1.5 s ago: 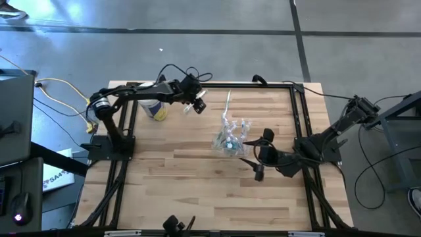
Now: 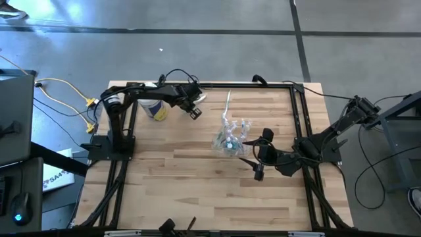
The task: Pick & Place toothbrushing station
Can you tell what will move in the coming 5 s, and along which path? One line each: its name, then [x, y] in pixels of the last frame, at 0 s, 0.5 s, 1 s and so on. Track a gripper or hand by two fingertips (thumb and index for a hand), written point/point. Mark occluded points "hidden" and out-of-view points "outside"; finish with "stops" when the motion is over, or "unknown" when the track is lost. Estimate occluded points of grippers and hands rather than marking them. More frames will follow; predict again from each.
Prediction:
wrapped green and white toothbrush: [195, 103] [190, 113] [185, 122] [202, 150] [215, 167] [219, 170] [222, 170] [223, 163] [223, 165] [224, 166] [229, 162]
robot's left gripper: [189, 108]/[190, 108] [188, 109]/[188, 109] [183, 120]/[183, 120] [199, 148]/[199, 148] [214, 164]/[214, 164] [218, 167]/[218, 167] [221, 167]/[221, 167] [224, 162]/[224, 162] [223, 163]/[223, 163] [223, 166]/[223, 166] [227, 167]/[224, 168]
robot's right gripper: [239, 157]/[243, 144] [239, 157]/[243, 144] [239, 159]/[242, 146] [234, 165]/[236, 152] [229, 167]/[229, 155] [225, 173]/[223, 161] [225, 178]/[222, 166] [224, 180]/[221, 169] [224, 178]/[222, 171] [223, 172]/[223, 172] [225, 167]/[225, 167]

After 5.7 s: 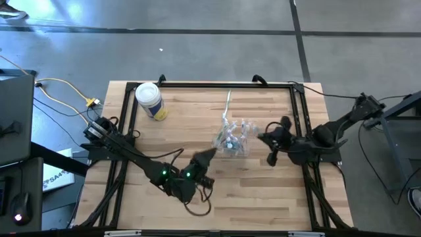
wrapped green and white toothbrush: [257, 135] [262, 136] [256, 137] [249, 136] [246, 138] stops
robot's left gripper: [218, 147]/[216, 151] [207, 117]/[207, 126] [202, 116]/[202, 126] [202, 114]/[202, 124] [201, 115]/[201, 125] stops
robot's right gripper: [256, 137]/[256, 136] [260, 136]/[260, 135] [252, 138]/[252, 137] [246, 136]/[247, 135] [243, 139]/[243, 138] [242, 143]/[242, 142] [241, 148]/[242, 142] [241, 149]/[243, 141] [239, 147]/[241, 139] [237, 144]/[240, 136] [238, 141]/[241, 133]

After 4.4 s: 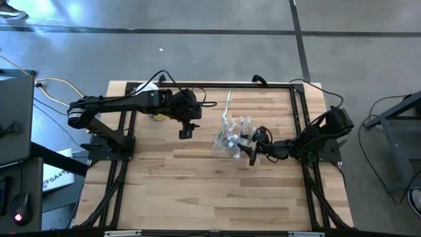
robot's left gripper: [199, 116]/[199, 126] [199, 116]/[199, 126] [199, 116]/[199, 126] [199, 116]/[199, 126] [199, 116]/[199, 126] [203, 105]/[203, 115] [209, 83]/[208, 92] [216, 77]/[218, 84] [220, 79]/[225, 83] [221, 87]/[228, 90] [224, 92]/[230, 95]
robot's right gripper: [237, 144]/[240, 137] [238, 142]/[241, 134] [238, 139]/[242, 131] [240, 134]/[244, 126] [246, 129]/[250, 119] [252, 138]/[255, 126] [256, 130]/[262, 119] [262, 120]/[270, 111] [265, 116]/[274, 108] stops

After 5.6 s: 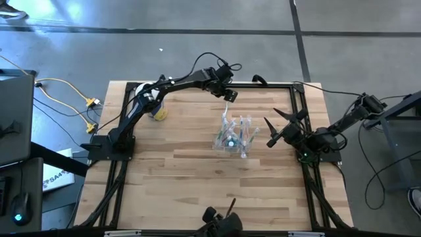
hand on the right: outside outside outside outside outside [302, 236]/[299, 232] [279, 215]/[272, 207] [268, 217]/[261, 207] [241, 222]/[235, 216] [237, 224]/[233, 218] [234, 226]/[232, 219]
robot's left gripper: [222, 94]/[229, 97] [222, 96]/[229, 98] [223, 99]/[228, 101] [225, 96]/[230, 98] [208, 88]/[212, 93] [192, 90]/[197, 96] [191, 95]/[196, 101] [173, 100]/[179, 105] [181, 107]/[185, 113] [180, 113]/[183, 119] [177, 115]/[180, 121]
robot's right gripper: [264, 118]/[273, 109] [264, 118]/[272, 110] [264, 118]/[272, 110] [267, 114]/[276, 105] [268, 98]/[278, 88] [251, 77]/[256, 65] [242, 72]/[242, 61] [237, 87]/[234, 78] [229, 100]/[225, 93] [228, 103]/[223, 96] [229, 107]/[224, 100]

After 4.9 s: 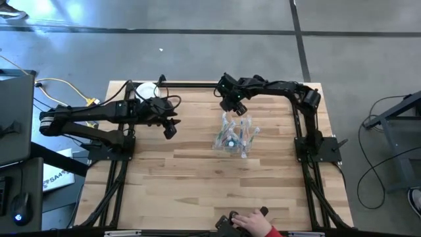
wrapped pale green toothbrush: [227, 105] [227, 105] [227, 105] [226, 105] [226, 102] [227, 94] [228, 102] [231, 122] [228, 133] [223, 137] [222, 137]
hand on the right: [234, 226]/[232, 219] [235, 226]/[232, 220] [236, 226]/[233, 220] [239, 227]/[235, 220] [244, 230]/[240, 220] outside outside outside outside outside outside
robot's left gripper: [177, 114]/[180, 120] [177, 116]/[180, 122] [177, 117]/[180, 123] [177, 117]/[180, 124] [177, 117]/[180, 123] [178, 117]/[181, 123] [181, 119]/[183, 125] [204, 114]/[205, 122] [217, 125]/[216, 134] [223, 128]/[222, 138] [224, 128]/[222, 138]
robot's right gripper: [229, 107]/[224, 100] [230, 108]/[225, 102] [229, 110]/[224, 103] [232, 111]/[229, 107] [231, 108]/[231, 108] [229, 97]/[229, 96] [240, 87]/[240, 86] [232, 122]/[232, 121] [229, 137]/[229, 136] [223, 140]/[223, 139] [222, 138]/[222, 137]

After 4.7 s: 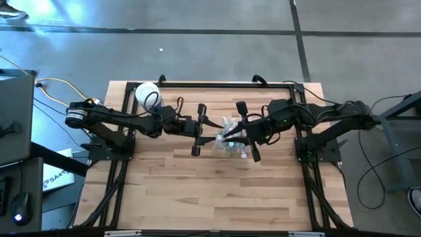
wrapped pale green toothbrush: [222, 138] [222, 137] [221, 136] [221, 133] [221, 130] [221, 126] [220, 123] [221, 123] [219, 124] [217, 125] [215, 127]
robot's left gripper: [224, 128]/[223, 138] [222, 127]/[220, 138] [217, 125]/[214, 138] [222, 120]/[219, 134] [225, 122]/[222, 135] [224, 120]/[223, 131] [224, 122]/[224, 123] [225, 121]/[225, 121] [224, 120]/[224, 120] [221, 119]/[221, 119] [219, 126]/[219, 127]
robot's right gripper: [222, 140]/[222, 138] [222, 138]/[222, 137] [222, 136]/[222, 135] [221, 129]/[221, 128] [221, 129]/[221, 128] [221, 127]/[221, 126] [221, 125]/[221, 123] [221, 122]/[221, 113] [230, 125]/[231, 109] [261, 132]/[262, 117] [267, 139]/[267, 126]

